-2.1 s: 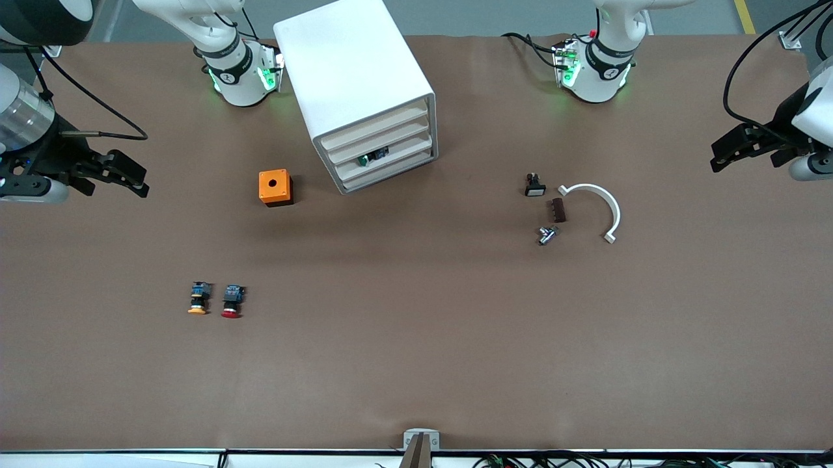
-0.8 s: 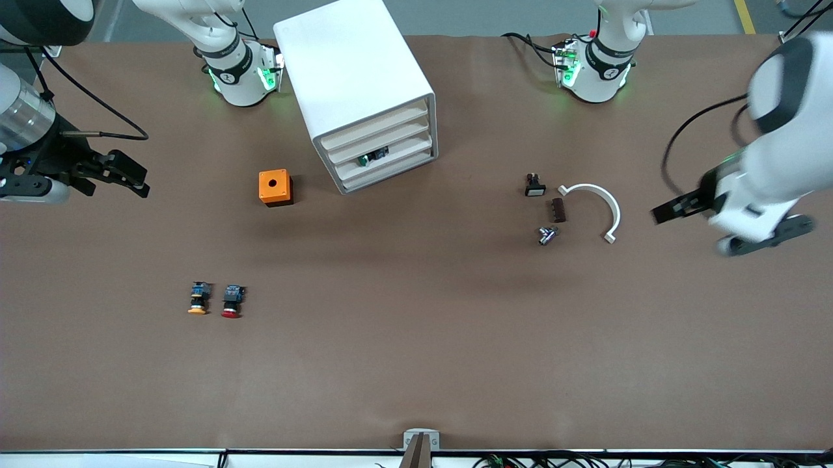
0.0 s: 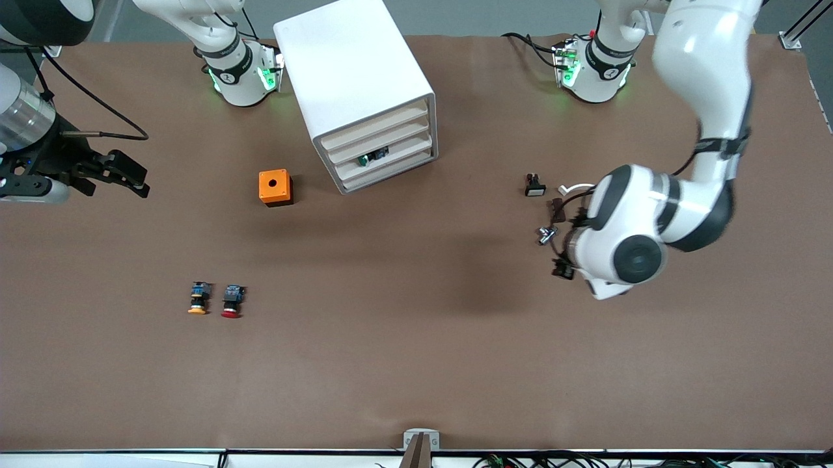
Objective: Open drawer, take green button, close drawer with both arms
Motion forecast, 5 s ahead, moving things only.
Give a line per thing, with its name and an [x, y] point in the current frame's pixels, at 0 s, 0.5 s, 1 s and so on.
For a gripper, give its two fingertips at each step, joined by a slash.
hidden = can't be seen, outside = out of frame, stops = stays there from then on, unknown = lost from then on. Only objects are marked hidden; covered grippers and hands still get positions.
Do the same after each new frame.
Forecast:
green button: [374, 156] [374, 156] [374, 156] [374, 156] [374, 156] [374, 156] [374, 156] [378, 162] [392, 189] [394, 197] [396, 203]
white drawer: [364, 122] [364, 122] [364, 122] [364, 122] [364, 122] [364, 122] [364, 122] [369, 132] [384, 158] [387, 166] [389, 170]
robot's left gripper: [554, 259]/[568, 222] [502, 242]/[504, 207] [466, 223]/[461, 196] [438, 200]/[430, 183] [417, 174]/[410, 160] [406, 158]/[400, 143] [402, 151]/[400, 145] [407, 161]/[406, 157] [422, 189]/[421, 186] [429, 208]/[427, 198] [450, 235]/[445, 210]
robot's right gripper: [96, 192]/[146, 193] [94, 195]/[144, 196] [130, 209]/[178, 208] [160, 236]/[204, 235] [176, 239]/[217, 242] [225, 225]/[264, 237] [282, 199]/[317, 220] [327, 187]/[356, 213] [360, 185]/[384, 212] [377, 182]/[399, 208] [387, 183]/[408, 208]

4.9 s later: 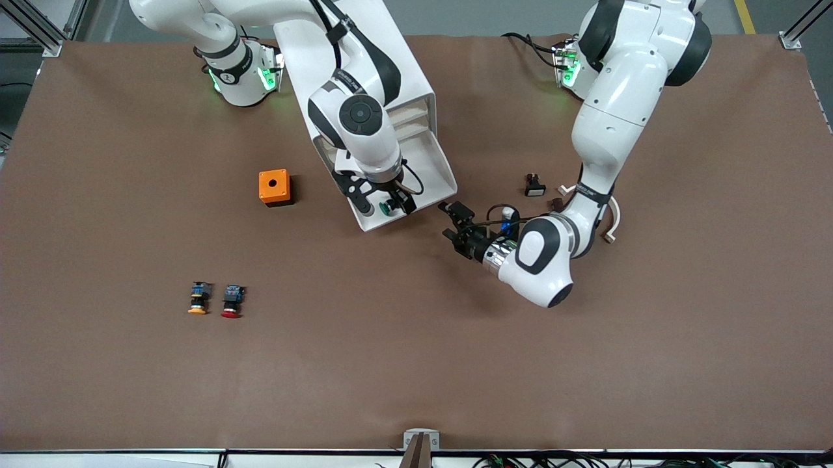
green button: [396, 202] [396, 205] [392, 206] [363, 221] [311, 253] [259, 286] [248, 302] [259, 304] stops
white drawer: [389, 170] [389, 170] [389, 170] [389, 170] [389, 170] [389, 170] [389, 170] [388, 168] [380, 152] [371, 135] [365, 124]
robot's left gripper: [443, 228]/[439, 205] [475, 249]/[469, 222] [491, 259]/[486, 229] [496, 263]/[497, 228] [481, 273]/[490, 237] [452, 274]/[469, 243] [425, 262]/[449, 238] [405, 232]/[431, 212] [390, 213]/[418, 195] [378, 193]/[406, 177] [372, 183]/[400, 166]
robot's right gripper: [384, 182]/[406, 208] [390, 187]/[408, 208] [391, 194]/[401, 203] [367, 208]/[380, 217] [303, 246]/[319, 252] [234, 282]/[250, 283] [241, 298]/[257, 298] [251, 299]/[266, 300] [255, 300]/[269, 300] [242, 300]/[276, 302] [205, 308]/[242, 312]

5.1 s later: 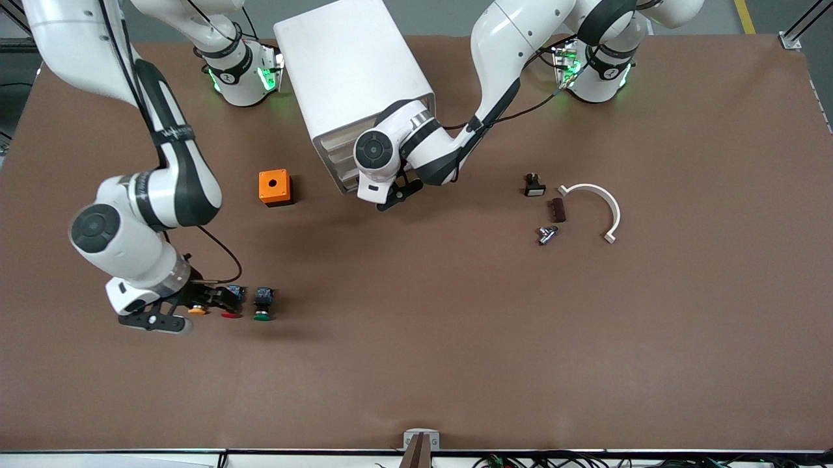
robot's left gripper: [371, 181]/[399, 165] [370, 177]/[397, 161] [393, 219]/[419, 198] [450, 274]/[475, 246] [557, 294]/[581, 260] [665, 264]/[692, 231] [733, 219]/[770, 194] [767, 177]/[815, 158] [753, 157]/[803, 141] [715, 154]/[765, 142] [711, 154]/[763, 146]
robot's right gripper: [194, 305]/[232, 310] [149, 265]/[193, 271] [128, 226]/[172, 233] [100, 187]/[147, 194] [90, 182]/[138, 190] [71, 187]/[124, 192] [49, 189]/[103, 194] [57, 172]/[110, 177] [28, 174]/[84, 178] stops

